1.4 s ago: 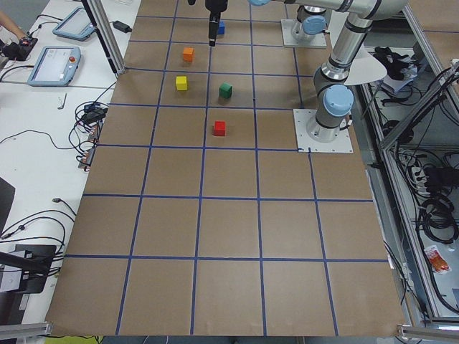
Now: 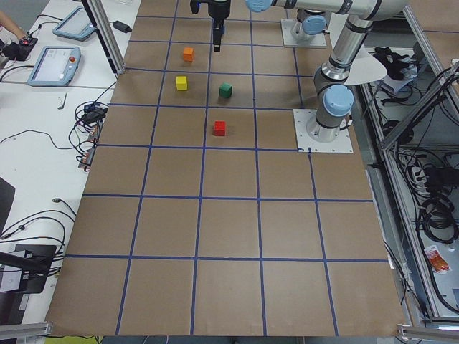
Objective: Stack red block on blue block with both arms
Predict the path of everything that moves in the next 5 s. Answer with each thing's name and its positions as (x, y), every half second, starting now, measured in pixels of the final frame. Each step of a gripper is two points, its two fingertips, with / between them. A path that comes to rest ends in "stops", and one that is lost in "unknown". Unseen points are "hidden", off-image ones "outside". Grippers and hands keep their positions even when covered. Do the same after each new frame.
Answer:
red block: (219, 128) (219, 128) (219, 128) (219, 128) (218, 125) (216, 119) (212, 75) (212, 71) (213, 67) stops
robot's left gripper: (218, 52)/(220, 38) (215, 80)/(218, 65) (213, 114)/(217, 99) (217, 127)/(220, 112) (220, 133)/(222, 118) (215, 122)/(216, 113) (212, 79)/(213, 71) (221, 61)/(221, 54) (218, 64)/(219, 57) (210, 64)/(211, 52) (198, 59)/(201, 45)

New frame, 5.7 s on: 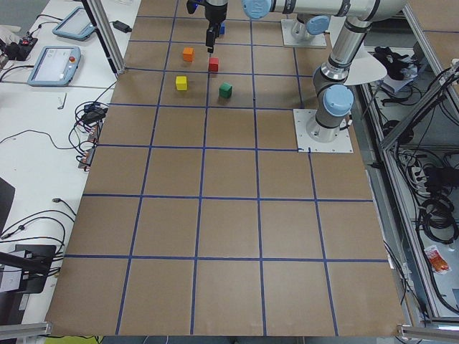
red block: (213, 64) (213, 64) (213, 64) (213, 64) (213, 64) (213, 64) (213, 64) (213, 64) (213, 63) (209, 49) (206, 34)
robot's right gripper: (219, 11)/(220, 1) (217, 25)/(217, 15) (214, 41)/(215, 31) (215, 52)/(216, 42) (217, 59)/(218, 49) (218, 64)/(219, 54) (217, 67)/(218, 56) (218, 68)/(219, 58) (218, 69)/(219, 62) (215, 62)/(216, 56) (211, 38)/(212, 32)

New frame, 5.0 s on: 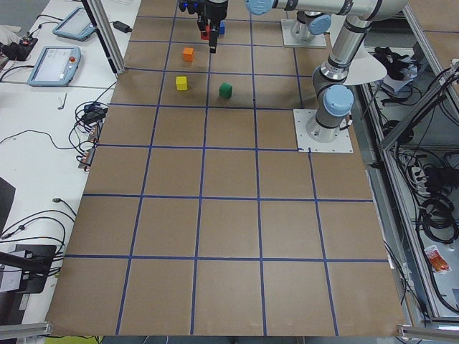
red block: (206, 33) hidden hidden hidden hidden (220, 21) stops
robot's right gripper: (210, 35)/(212, 30) (211, 21)/(213, 16) (217, 16)/(217, 11) (222, 18)/(222, 13) (225, 21)/(224, 16) (226, 23)/(225, 18) (227, 23)/(226, 19) (227, 24)/(226, 19) (226, 24)/(225, 16) (220, 12)/(220, 3) outside

